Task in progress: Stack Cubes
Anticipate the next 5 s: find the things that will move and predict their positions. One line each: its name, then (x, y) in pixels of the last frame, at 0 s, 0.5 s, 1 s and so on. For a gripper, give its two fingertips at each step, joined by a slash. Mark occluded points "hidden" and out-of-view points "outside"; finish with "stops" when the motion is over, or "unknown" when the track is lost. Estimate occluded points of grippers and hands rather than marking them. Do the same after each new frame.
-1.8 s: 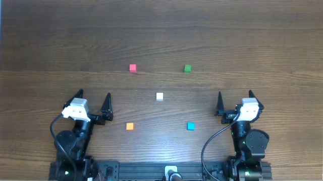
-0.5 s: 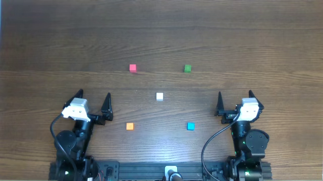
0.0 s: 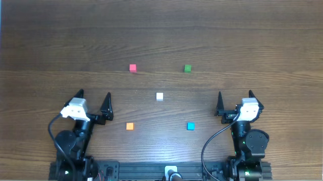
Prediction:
robot's left gripper: (84, 91)/(109, 94) (95, 67)/(118, 67) (121, 61)/(144, 58) (123, 69)/(144, 66) (124, 70)/(143, 68) (125, 70)/(142, 69) (127, 70)/(140, 70) (130, 70)/(138, 70) (131, 70)/(135, 70) (148, 71)/(153, 70) (164, 89)/(169, 89)

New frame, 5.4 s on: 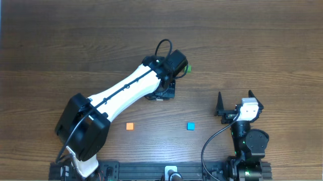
robot's left gripper: (159, 95)/(164, 95) (159, 94)/(164, 95) (159, 96)/(164, 96) (159, 95)/(164, 95) (159, 95)/(164, 95) (158, 96)/(163, 96) (157, 97)/(164, 96) (149, 97)/(172, 96) (142, 92)/(168, 89) (121, 117)/(146, 114) (121, 130)/(143, 128)

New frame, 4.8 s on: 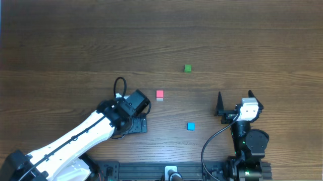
robot's left gripper: (119, 129)/(142, 126) (122, 131)/(141, 129) (123, 129)/(140, 127) (124, 127)/(135, 126) (126, 127)/(133, 126) (129, 128)/(134, 127) (141, 94)/(147, 93) (154, 88)/(160, 88) (161, 90)/(166, 90) (160, 90)/(165, 89) (161, 86)/(166, 86)

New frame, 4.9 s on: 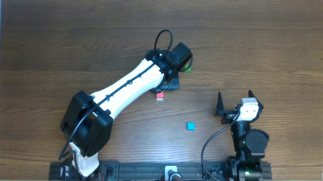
robot's left gripper: (161, 87)/(167, 86) (158, 89)/(163, 88) (158, 91)/(163, 90) (159, 92)/(164, 91) (158, 93)/(163, 93) (157, 92)/(163, 92) (157, 92)/(163, 92) (157, 92)/(163, 92) (157, 92)/(163, 92) (154, 92)/(167, 91) (135, 73)/(160, 67)

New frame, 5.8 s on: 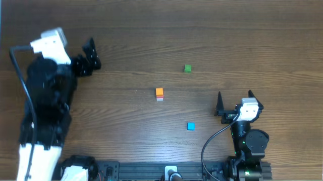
robot's left gripper: (61, 44)/(92, 39) (65, 73)/(95, 73) (76, 86)/(102, 87) (83, 89)/(108, 92) (80, 90)/(107, 94) (85, 90)/(112, 95) stops
robot's right gripper: (220, 93)/(248, 92) (220, 93)/(248, 92) (220, 93)/(248, 92) (220, 93)/(248, 92) (220, 93)/(248, 92) (220, 93)/(248, 92) (220, 93)/(248, 92) (222, 93)/(250, 92) (226, 88)/(256, 89) (225, 55)/(258, 49) (191, 51)/(217, 44)

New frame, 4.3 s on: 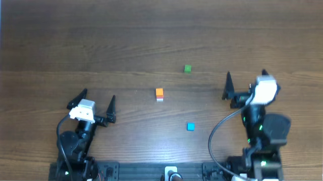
robot's right gripper: (229, 71)/(262, 68) (209, 48)/(238, 40) (172, 58)/(196, 55) (167, 66)/(189, 65) (174, 66)/(196, 69) (175, 66)/(194, 69) (179, 67)/(193, 69) (181, 67)/(192, 69) (183, 69)/(190, 70) (185, 70)/(189, 70) (187, 72)/(190, 72)

